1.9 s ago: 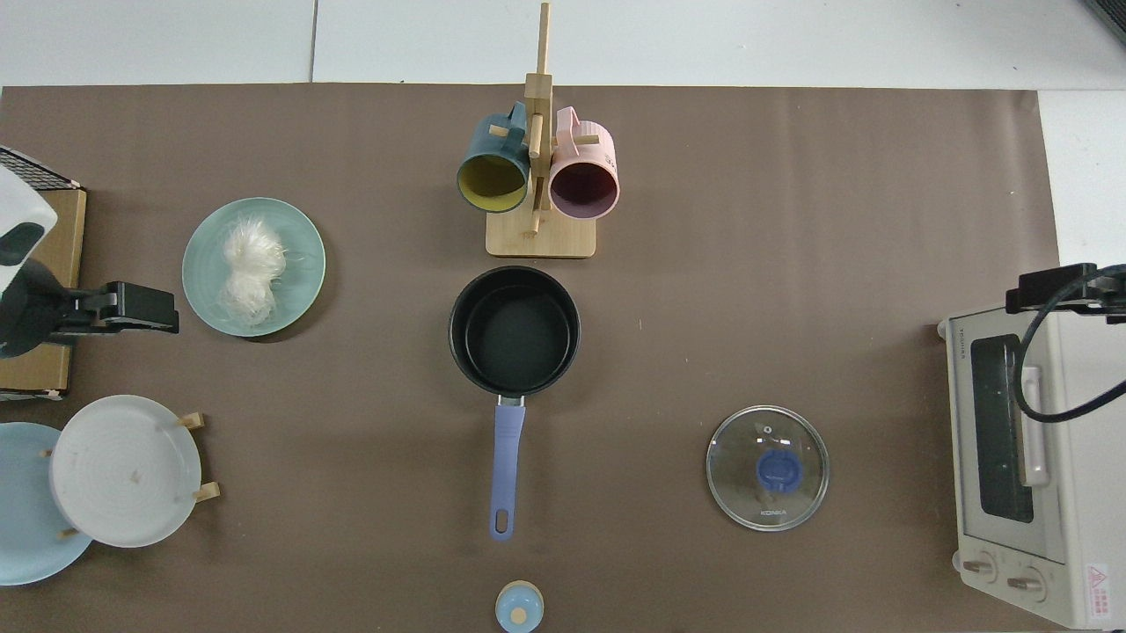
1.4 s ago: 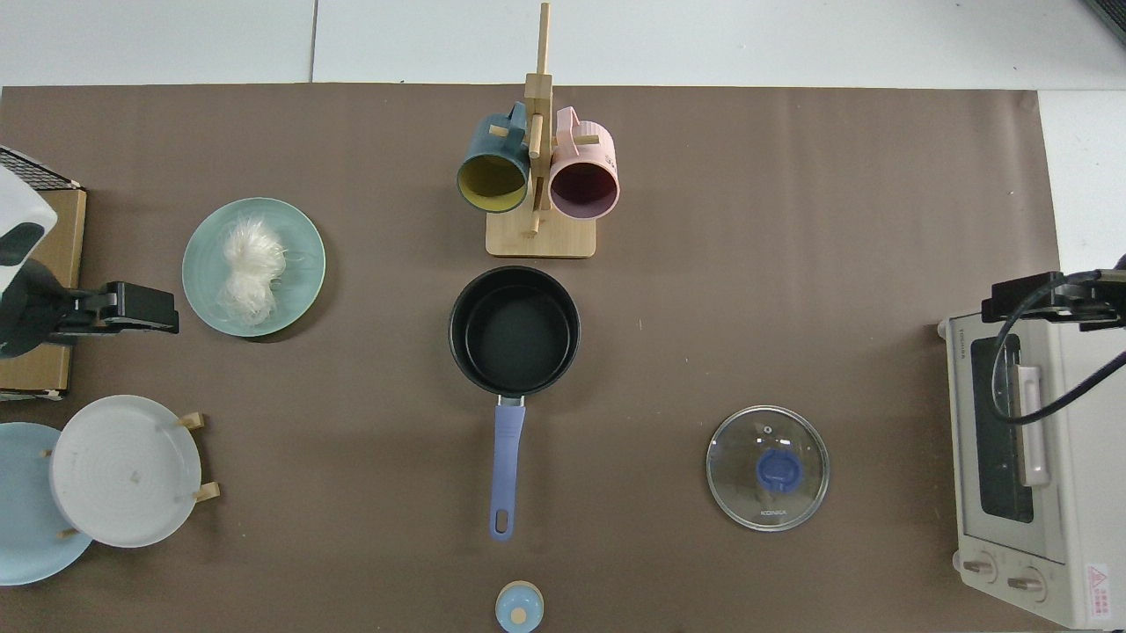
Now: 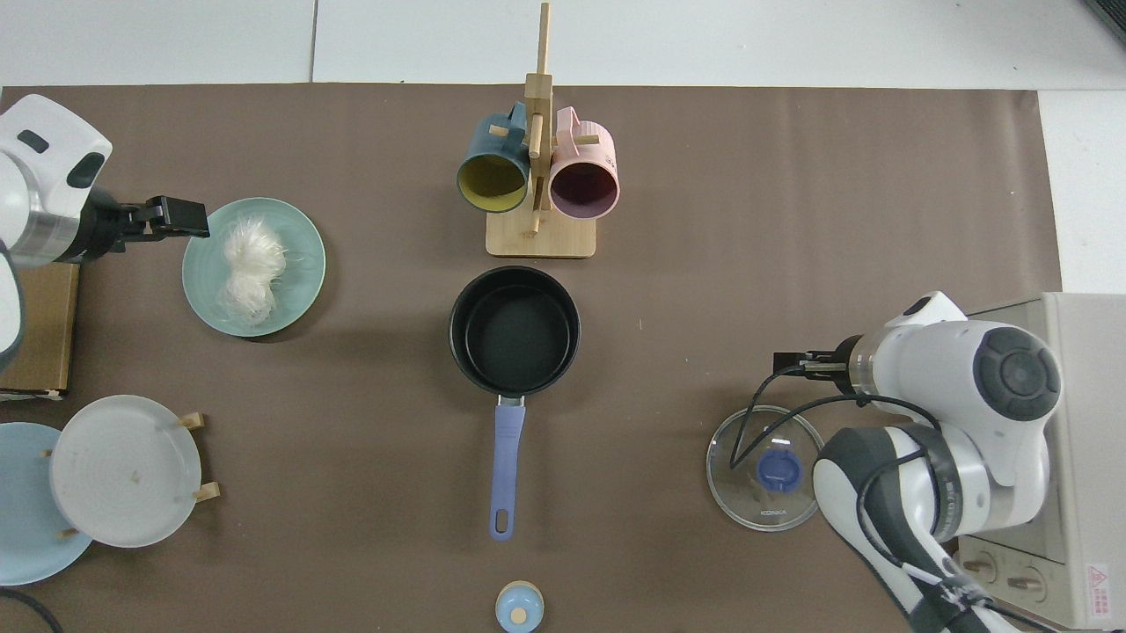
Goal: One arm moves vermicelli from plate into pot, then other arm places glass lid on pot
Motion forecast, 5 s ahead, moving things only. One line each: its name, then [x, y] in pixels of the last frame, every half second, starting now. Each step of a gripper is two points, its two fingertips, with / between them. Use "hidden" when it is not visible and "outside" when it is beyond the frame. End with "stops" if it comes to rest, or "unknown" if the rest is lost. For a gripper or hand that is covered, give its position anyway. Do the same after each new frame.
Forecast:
white vermicelli bundle: [253, 269] [253, 269] [253, 269] [253, 270] [253, 273] [255, 289] [330, 332] [459, 374] [512, 382] [525, 371] [524, 364]
glass lid with blue knob: [767, 468] [767, 468] [767, 468] [767, 468] [768, 468] [773, 467] [804, 448] [857, 411] [884, 394] [880, 385] [876, 375]
robot's left gripper: [202, 229]/[122, 243] [244, 233]/[174, 246] [281, 242]/[217, 250] [285, 249]/[222, 255] [279, 249]/[242, 255] [258, 242]/[227, 247] [356, 290]/[321, 299] [480, 323]/[447, 332] [529, 337]/[500, 345] [542, 330]/[515, 337] [539, 328]/[514, 334]
robot's right gripper: [851, 368]/[786, 365] [800, 405]/[738, 404] [789, 437]/[727, 439] [799, 451]/[735, 455] [805, 458]/[742, 464] [788, 462]/[759, 466] [816, 438]/[783, 442] [895, 392]/[858, 397] [902, 383]/[865, 388] [900, 373]/[863, 378] [892, 361]/[856, 366]

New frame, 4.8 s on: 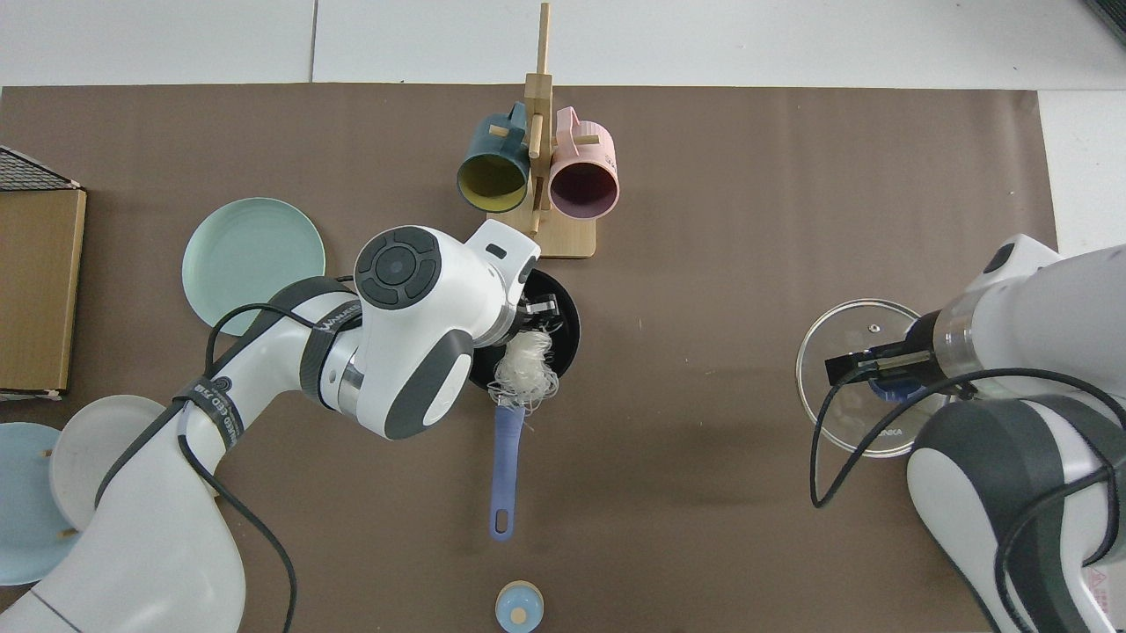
glass lid with blue knob: [876, 378] [874, 371] [836, 375] [722, 379] [599, 389] [529, 372] [519, 348] [520, 339] stops
robot's left gripper: [539, 326]/[513, 333] [547, 324]/[505, 336] [501, 289]/[433, 307] [318, 298]/[231, 306] [211, 347]/[117, 346] stops
robot's right gripper: [893, 365]/[857, 371] [894, 357]/[857, 362] [858, 361]/[821, 365] [744, 367]/[708, 367] [612, 387]/[578, 380] [552, 363]/[520, 355] [541, 347]/[510, 339] [540, 334]/[510, 326] [535, 323]/[506, 314] stops

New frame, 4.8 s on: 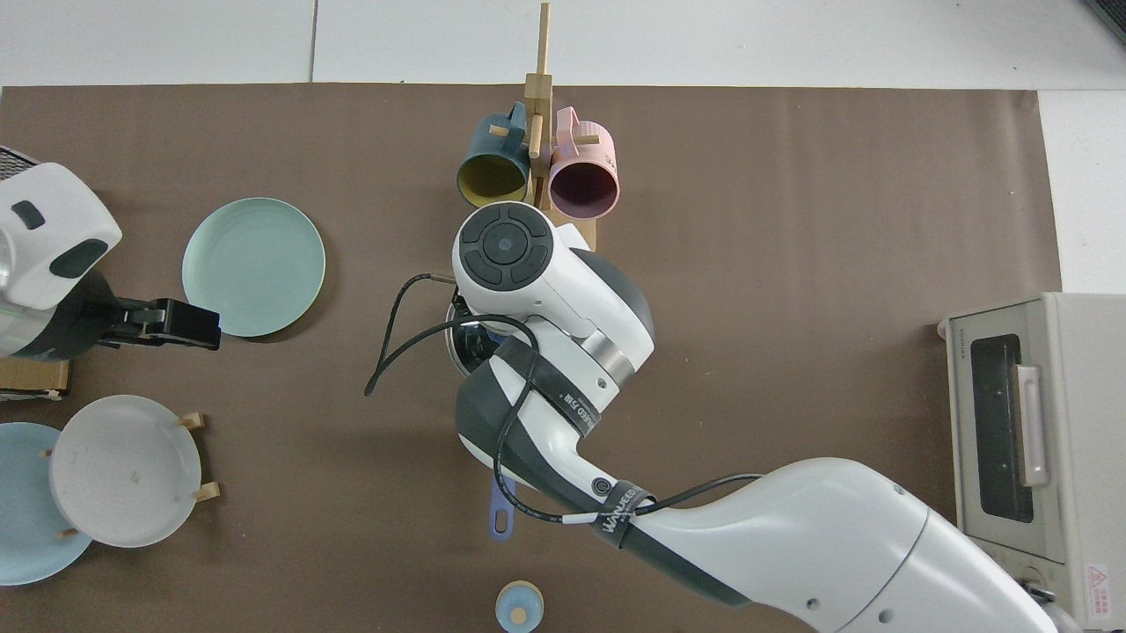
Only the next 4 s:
robot's right gripper: [532, 323]/[502, 314] [538, 327]/[508, 319] [561, 333]/[496, 315] [549, 344]/[473, 326] [638, 299]/[555, 288] [755, 288]/[667, 288] [921, 269]/[826, 279] [1094, 287]/[999, 299] outside/[1085, 348]

